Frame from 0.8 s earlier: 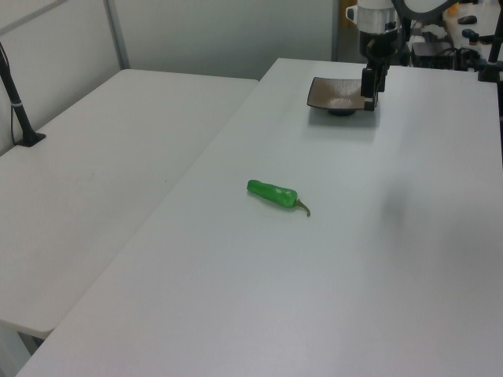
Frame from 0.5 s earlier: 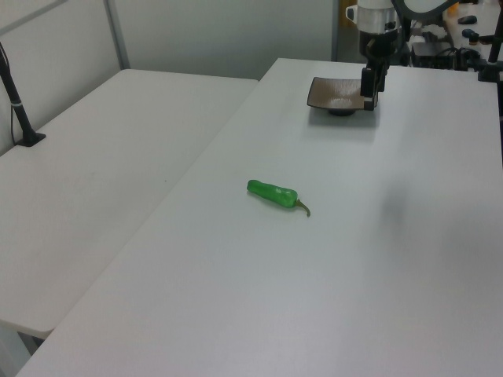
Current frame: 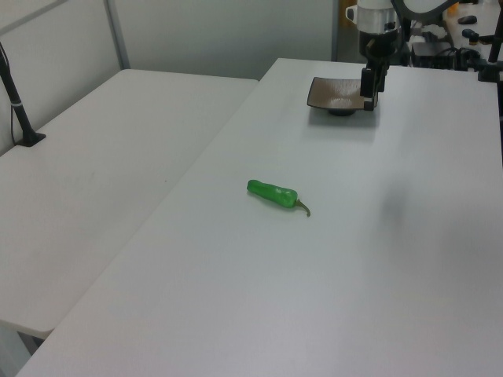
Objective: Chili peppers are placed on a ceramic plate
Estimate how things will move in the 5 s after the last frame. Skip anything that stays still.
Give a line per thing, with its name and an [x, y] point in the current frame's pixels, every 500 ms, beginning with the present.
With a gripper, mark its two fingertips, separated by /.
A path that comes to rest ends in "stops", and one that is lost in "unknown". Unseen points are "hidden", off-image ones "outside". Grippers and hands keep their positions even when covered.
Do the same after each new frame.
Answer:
green chili pepper: [275, 195] [275, 195] [275, 195] [275, 195] [275, 195] [276, 193] [277, 171] [304, 119] [327, 84] [347, 86] [351, 97]
gripper: [378, 92]/[368, 109] [369, 96]/[353, 111] [335, 126]/[310, 136] [301, 167]/[275, 175] [292, 182]/[268, 192] [281, 191]/[272, 196] [279, 173]/[270, 177] [308, 117]/[301, 123] [335, 78]/[328, 84] [346, 67]/[332, 76] [353, 72]/[335, 82]

